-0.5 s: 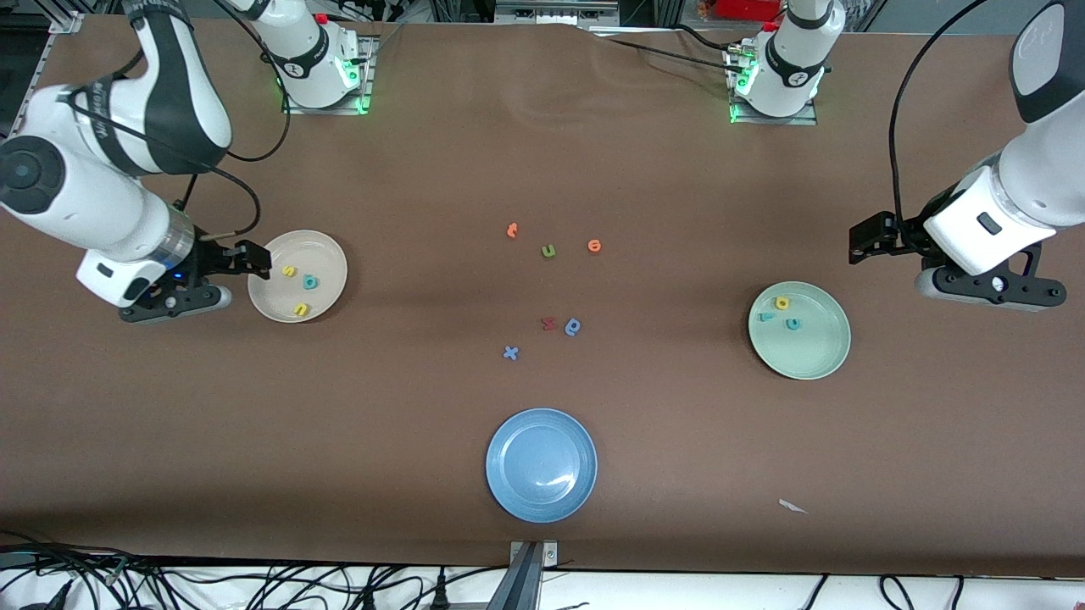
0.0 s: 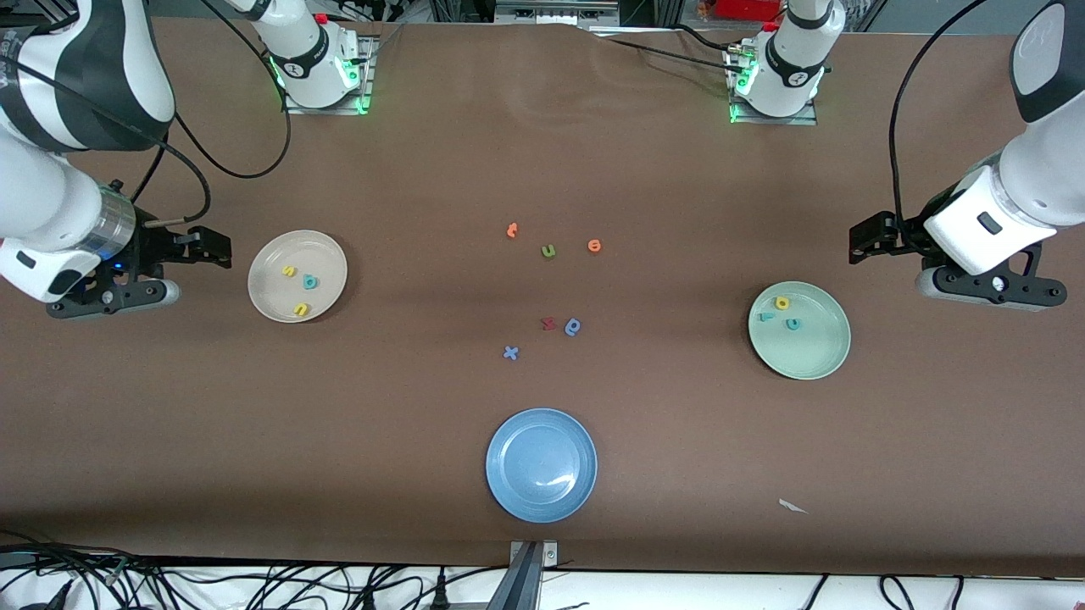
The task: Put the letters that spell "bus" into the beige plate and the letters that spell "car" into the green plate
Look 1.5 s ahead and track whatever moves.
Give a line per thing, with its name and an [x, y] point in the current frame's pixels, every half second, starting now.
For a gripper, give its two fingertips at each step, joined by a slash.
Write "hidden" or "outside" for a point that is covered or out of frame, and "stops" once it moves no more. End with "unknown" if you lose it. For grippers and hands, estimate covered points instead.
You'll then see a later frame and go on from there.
robot's right gripper: [165, 273]/[227, 263] [158, 278]/[219, 268] [122, 249]/[189, 240] [116, 252]/[183, 245]

